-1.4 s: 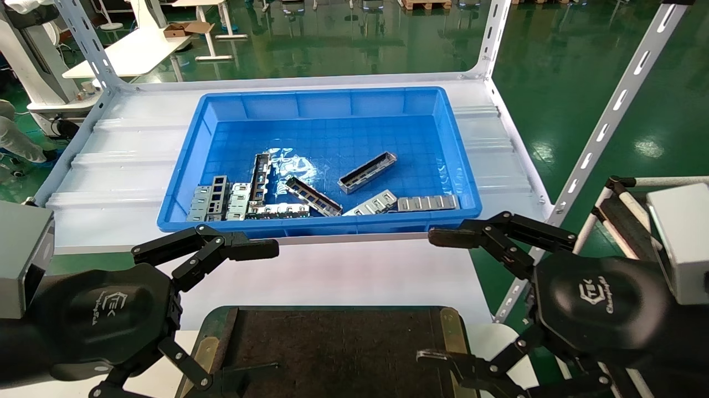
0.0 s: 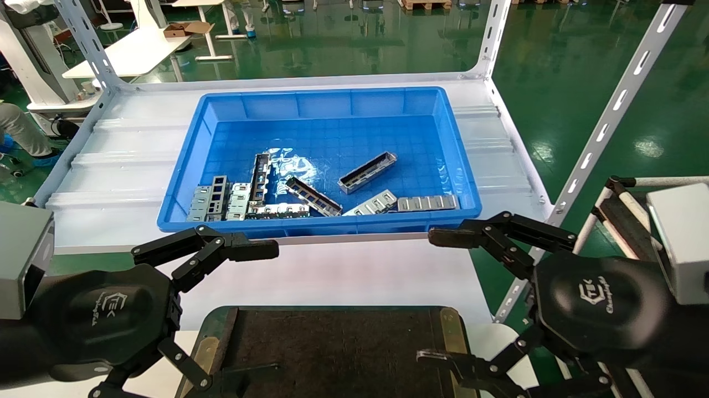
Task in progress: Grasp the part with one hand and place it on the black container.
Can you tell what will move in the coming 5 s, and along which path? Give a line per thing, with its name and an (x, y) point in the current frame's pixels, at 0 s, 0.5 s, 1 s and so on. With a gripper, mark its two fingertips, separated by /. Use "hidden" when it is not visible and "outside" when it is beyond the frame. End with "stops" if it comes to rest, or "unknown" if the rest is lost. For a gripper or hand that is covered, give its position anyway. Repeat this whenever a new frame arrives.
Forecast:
long silver metal connector: (368, 172) (368, 172) (368, 172) (368, 172) (368, 172) (368, 172) (367, 171) (365, 165) (363, 158) (368, 137) (388, 147)
robot's left gripper: (245, 351)/(248, 248) (276, 302)/(269, 219) (327, 229)/(308, 172) (359, 173)/(334, 135) (366, 166)/(339, 136) (361, 175)/(333, 147) (358, 179)/(331, 155) (351, 179)/(331, 162) (346, 171)/(336, 164) (344, 141)/(336, 135) (355, 150)/(348, 141)
robot's right gripper: (443, 348)/(448, 253) (443, 348)/(448, 253) (443, 348)/(448, 253) (443, 348)/(448, 253) (443, 348)/(448, 253) (443, 348)/(448, 253) (442, 346)/(447, 254) (433, 331)/(438, 263) (427, 309)/(429, 279) (426, 296)/(427, 290) (426, 296)/(426, 291)

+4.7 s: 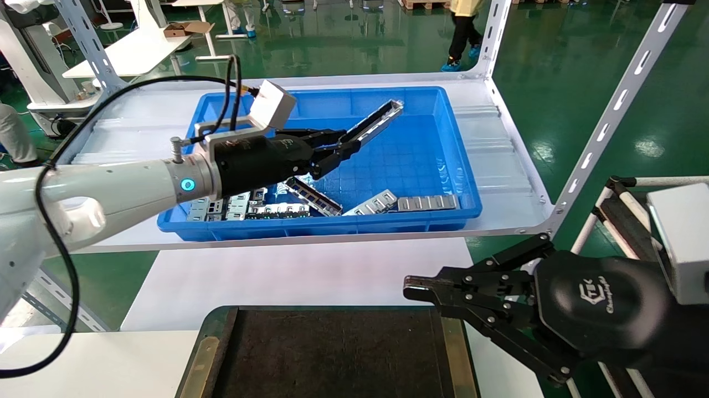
long silver metal connector: (371, 124) (399, 163) (410, 277) (406, 345) (382, 342) (364, 337) (356, 336) (357, 341) (357, 342) (359, 344) (362, 345)
robot's left gripper: (347, 136)/(340, 129) (359, 175)/(353, 165) (373, 297)/(368, 284) (373, 363)/(365, 354) (361, 363)/(352, 359) (350, 354)/(341, 353) (347, 355)/(338, 355) (347, 362)/(338, 363) (349, 368)/(339, 369) (354, 365)/(340, 367) (359, 347)/(332, 345)
robot's right gripper: (426, 296)/(427, 291) (426, 296)/(426, 291) (426, 296)/(426, 291) (426, 296)/(426, 291) (426, 296)/(426, 291) (426, 296)/(426, 291) (426, 296)/(426, 291) (426, 296)/(426, 291) (426, 296)/(427, 290) (427, 306)/(429, 281) (433, 329)/(437, 264)

